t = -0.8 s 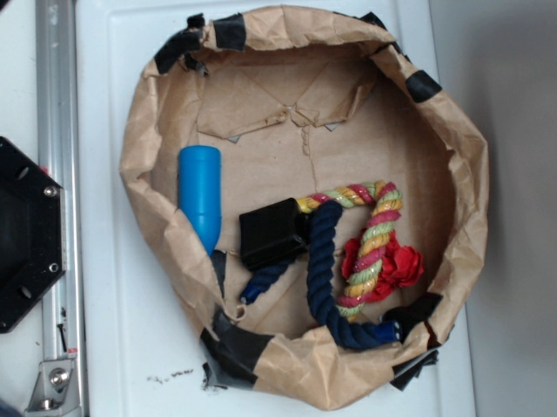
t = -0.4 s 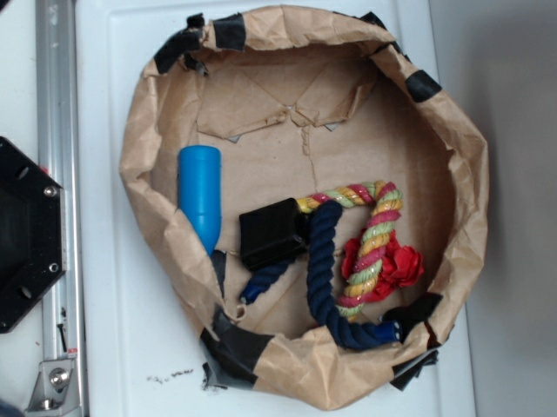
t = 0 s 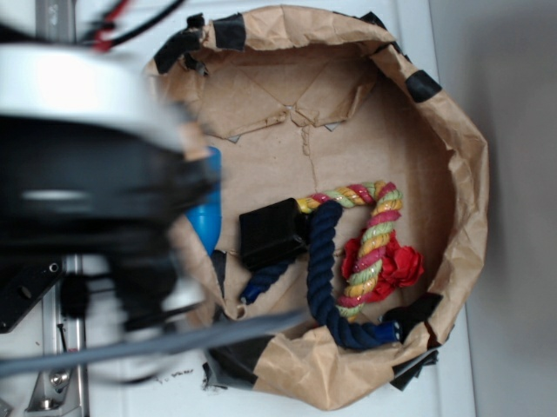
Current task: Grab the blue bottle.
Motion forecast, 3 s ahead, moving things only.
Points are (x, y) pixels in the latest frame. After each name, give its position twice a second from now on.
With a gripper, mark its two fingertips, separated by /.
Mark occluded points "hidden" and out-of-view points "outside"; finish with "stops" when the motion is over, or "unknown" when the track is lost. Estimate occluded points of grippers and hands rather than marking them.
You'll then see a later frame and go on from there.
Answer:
blue bottle: (200, 198) (200, 198) (200, 198) (201, 199) (207, 204) (226, 191) (250, 202)
navy blue rope: (322, 280) (322, 280) (322, 280) (322, 278) (319, 272) (316, 274) (310, 278)
robot's right gripper: (92, 153)/(108, 279) (230, 136)/(285, 216) (201, 172)/(250, 238) (202, 172)/(251, 237) (192, 155)/(240, 211) (214, 141)/(256, 191) (281, 128)/(311, 197)

